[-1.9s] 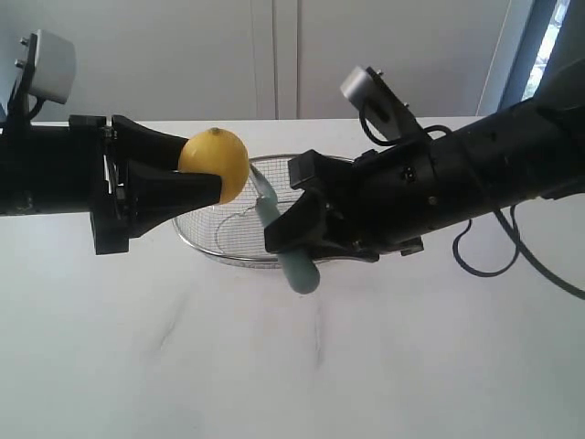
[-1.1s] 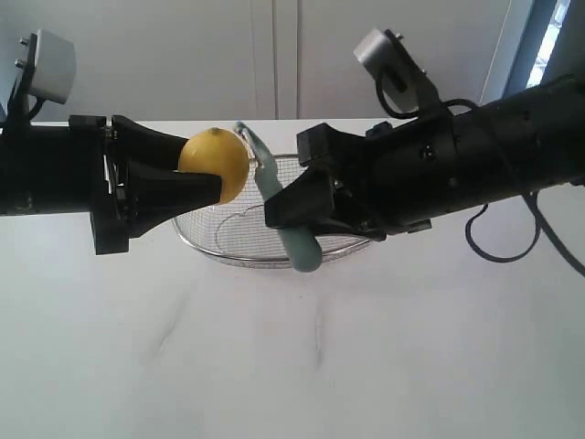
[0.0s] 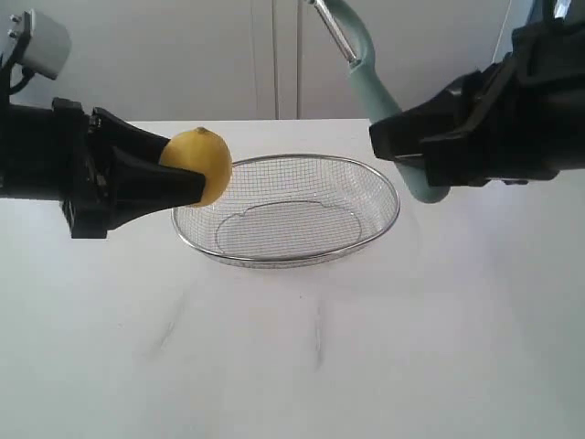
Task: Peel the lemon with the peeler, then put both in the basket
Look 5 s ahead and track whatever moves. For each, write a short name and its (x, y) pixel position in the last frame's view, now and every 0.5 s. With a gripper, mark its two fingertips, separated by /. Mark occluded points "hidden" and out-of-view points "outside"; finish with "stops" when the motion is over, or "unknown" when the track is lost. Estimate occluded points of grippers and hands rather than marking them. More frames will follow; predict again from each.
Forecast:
yellow lemon: (196, 167) (161, 194) (127, 221) (126, 227) (129, 227) stops
teal peeler: (379, 95) (387, 89) (394, 83) (332, 112) (327, 152) (330, 180) (330, 206) (328, 204) (328, 215) (306, 225) (301, 227)
robot's left gripper: (181, 159)/(204, 187) (65, 210)/(103, 259) (88, 205)/(128, 253) (95, 207)/(135, 253) (98, 206)/(140, 251) stops
robot's right gripper: (373, 142)/(397, 132) (381, 121)/(406, 111) (392, 113)/(418, 107) (316, 144)/(337, 141) (330, 181)/(348, 176) (322, 203)/(340, 199) (324, 234)/(342, 229) (322, 221)/(340, 217) (323, 239)/(340, 234) (308, 221)/(344, 213) (351, 154)/(359, 151)

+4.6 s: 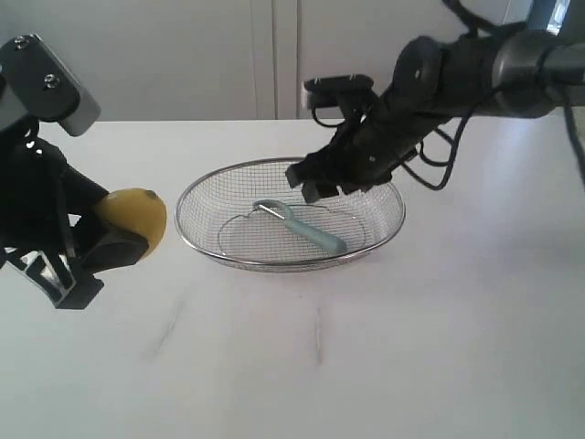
yellow lemon: (130, 225) (133, 224) (138, 223) (173, 203) (230, 168) (254, 174) (257, 194) (260, 215) (269, 220) stops
robot's left gripper: (100, 205)/(141, 250) (103, 207)/(146, 250) (105, 204)/(148, 247) (137, 206)/(179, 243) (205, 145)/(246, 173) (240, 172)/(278, 196) (244, 192)/(277, 216) (243, 207)/(275, 232) (239, 200)/(280, 230) (226, 158)/(264, 185) (197, 176)/(199, 178)
robot's right gripper: (306, 198)/(342, 190) (388, 154)/(389, 153) (428, 160)/(428, 160) (430, 143)/(430, 143) stops

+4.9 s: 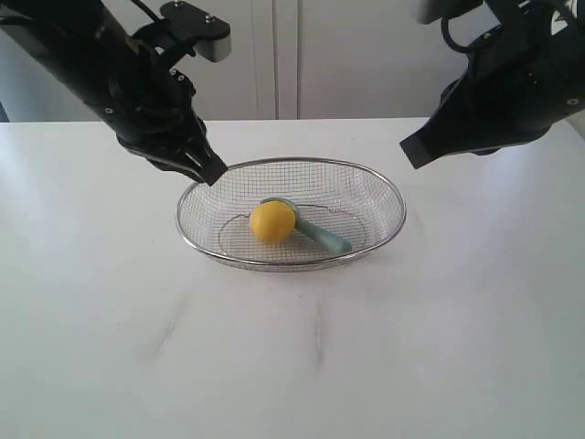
robot's left gripper: (202, 171)/(210, 176) (183, 201)/(186, 203) (183, 201)/(186, 203) (164, 123)/(167, 125) (14, 166)/(17, 165) outside outside outside outside stops

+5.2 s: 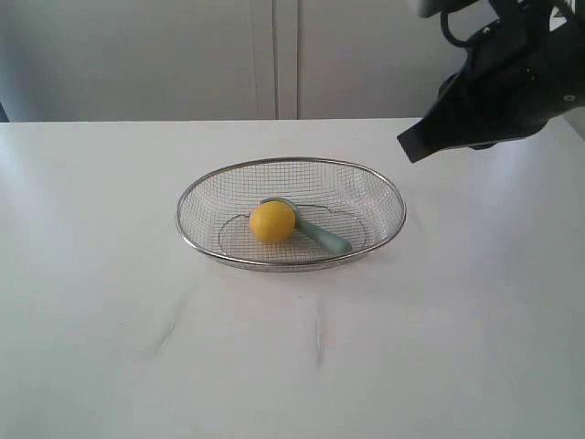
robot's right gripper: (427, 136)/(427, 136) (582, 6)/(582, 6) outside outside outside outside outside stops

